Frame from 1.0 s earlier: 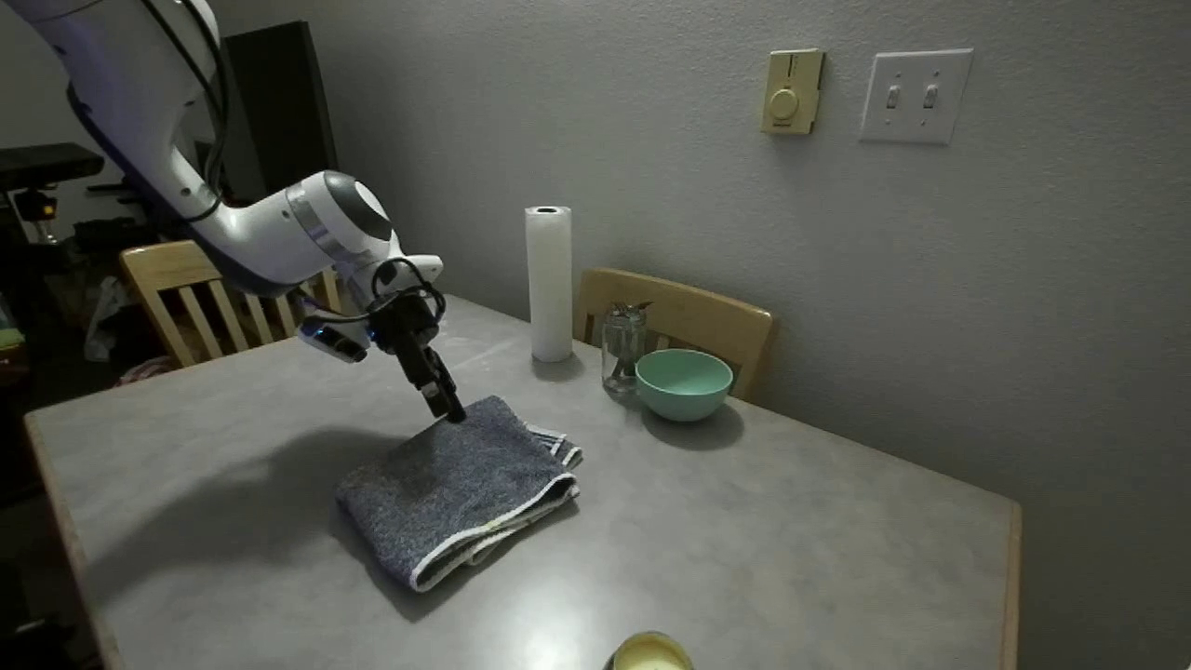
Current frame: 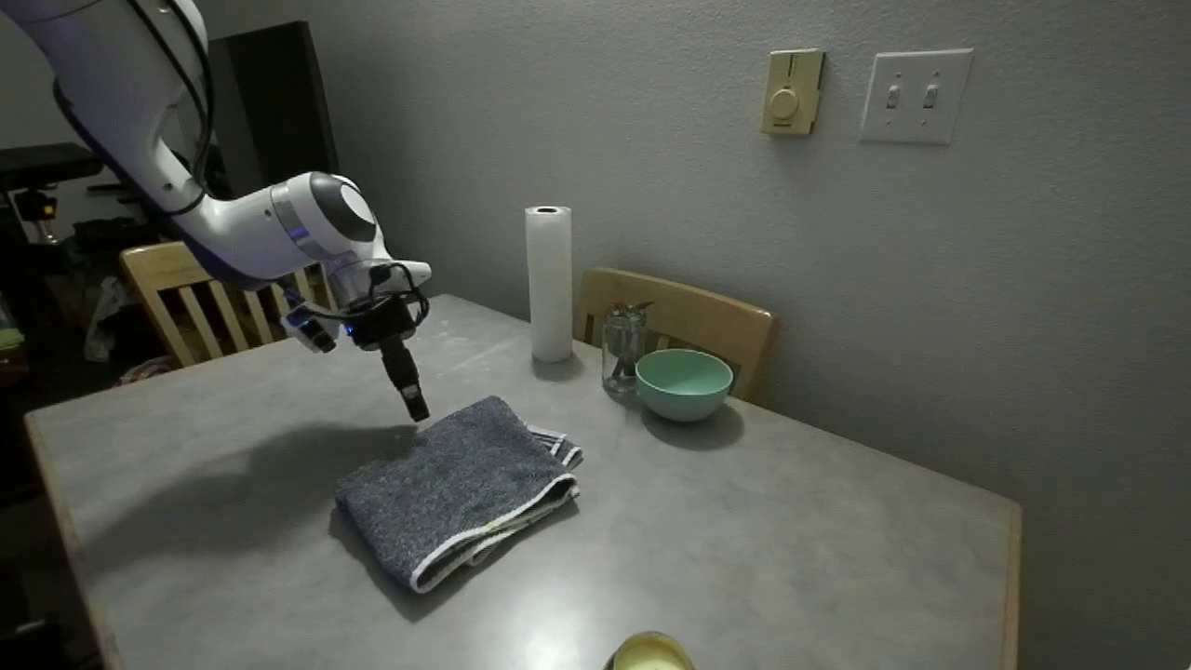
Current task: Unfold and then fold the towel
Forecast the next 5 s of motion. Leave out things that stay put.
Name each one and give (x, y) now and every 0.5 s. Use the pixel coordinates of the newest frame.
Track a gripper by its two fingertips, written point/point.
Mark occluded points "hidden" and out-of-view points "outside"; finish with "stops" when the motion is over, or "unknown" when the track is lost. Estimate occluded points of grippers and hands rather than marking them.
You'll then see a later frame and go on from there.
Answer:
blue-gray towel with white trim: (458, 491) (458, 491) (458, 491) (458, 491) (458, 491) (455, 478) (447, 453) (435, 439) (420, 422) (411, 400) (409, 393)
gripper: (422, 413)/(422, 417) (441, 424)/(427, 427) (439, 427)/(425, 432) (435, 436)/(423, 445) (432, 452)/(427, 456) (431, 446)/(429, 447) (425, 425)/(422, 425) (411, 415)/(408, 415) (398, 393)/(395, 393) (388, 359)/(385, 360) (390, 341)/(387, 343)

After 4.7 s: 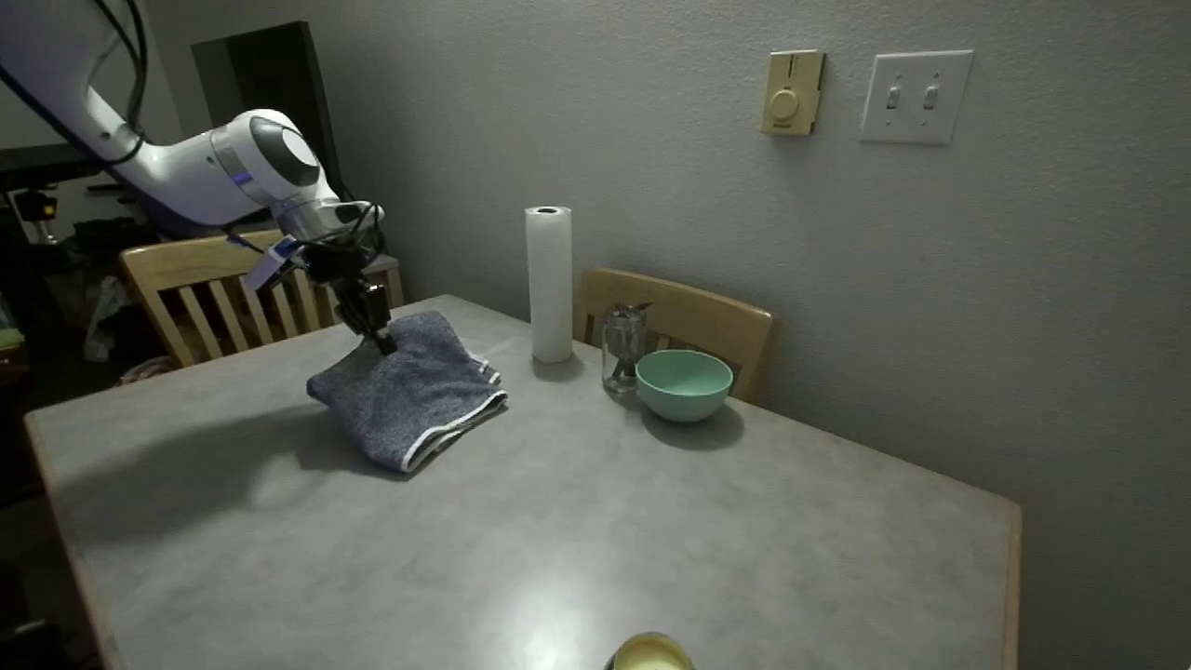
blue-gray towel with white trim: (409, 391) (409, 395) (409, 399) (412, 407) (426, 412) (448, 425) (468, 438) (464, 433) (462, 427) (463, 424) (474, 424)
gripper: (390, 349)/(386, 350) (391, 339)/(388, 341) (396, 348)/(393, 349) (402, 360)/(399, 361) (416, 366)/(413, 367) (455, 392)/(450, 391) (483, 424)/(478, 421) (490, 435)/(465, 424) (493, 428)/(461, 415) (493, 422)/(463, 412) (494, 409)/(469, 407)

